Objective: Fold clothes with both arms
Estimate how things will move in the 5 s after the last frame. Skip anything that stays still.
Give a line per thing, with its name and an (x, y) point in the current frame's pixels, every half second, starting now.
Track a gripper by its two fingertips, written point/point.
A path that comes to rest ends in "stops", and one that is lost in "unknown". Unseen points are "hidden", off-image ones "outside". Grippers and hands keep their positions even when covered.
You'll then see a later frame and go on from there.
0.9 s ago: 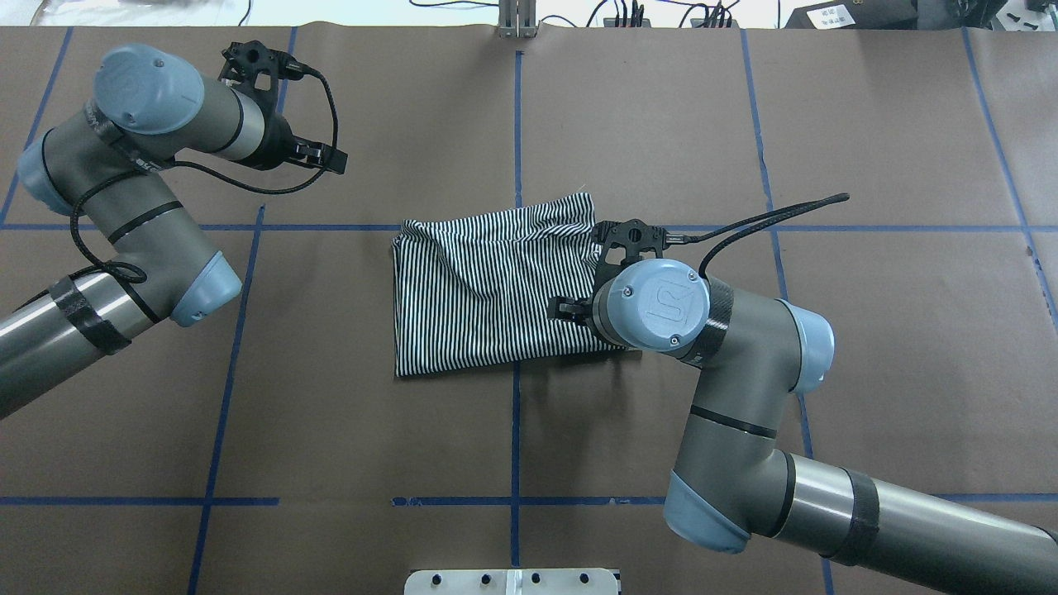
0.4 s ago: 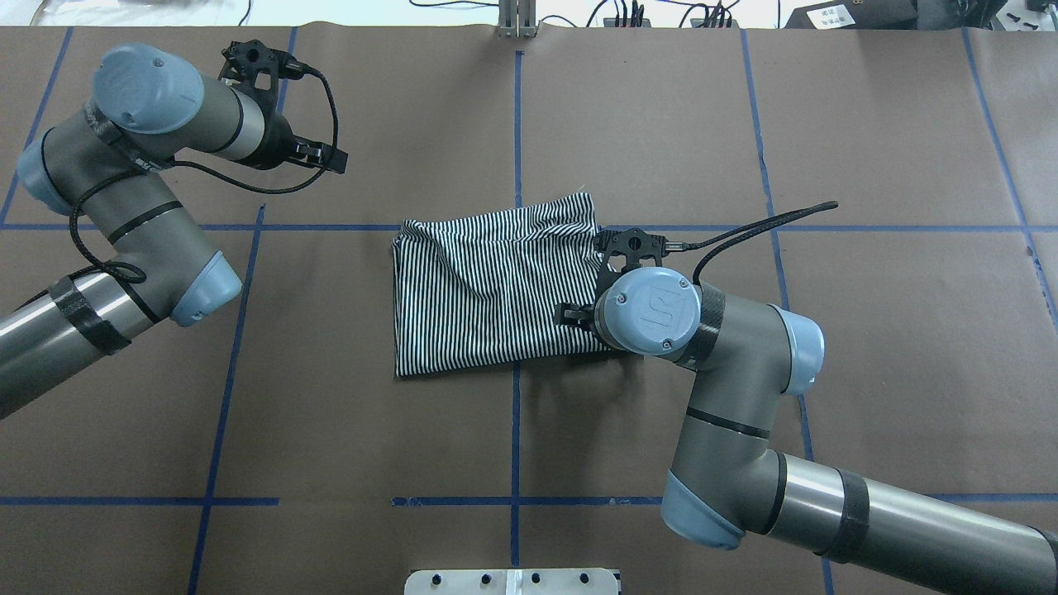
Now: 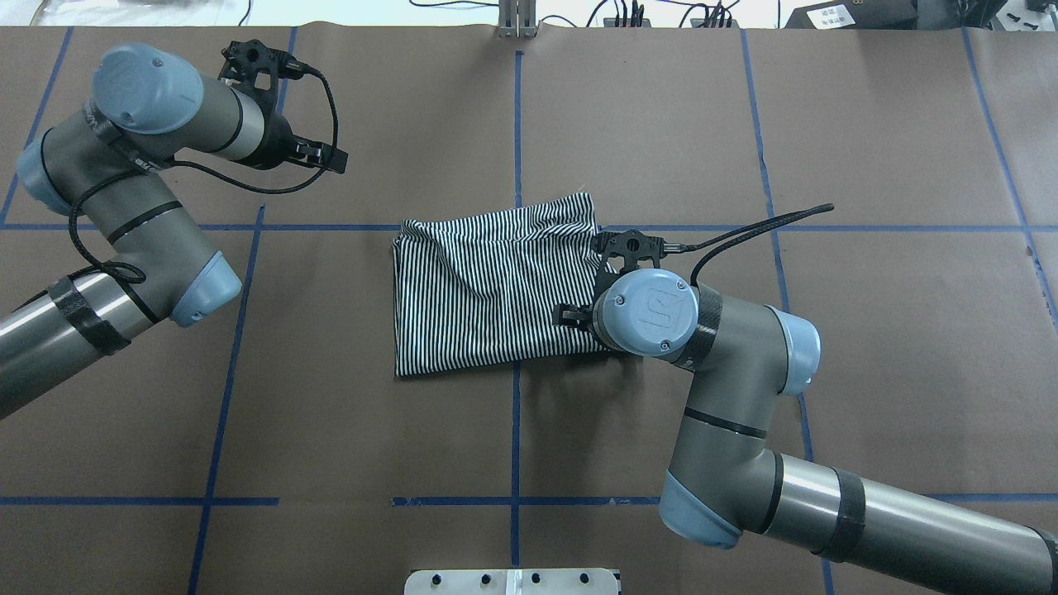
robot's left gripper: (287, 154)/(341, 167) (284, 154)/(339, 167) (262, 164)/(318, 179) (169, 163)/(226, 186) (87, 137)/(145, 170) (47, 136)/(107, 165) outside outside outside outside outside
robot's right gripper: (574, 319)/(633, 326) (570, 299)/(631, 307) (621, 253)/(686, 260) (819, 240)/(888, 232) outside outside outside stops

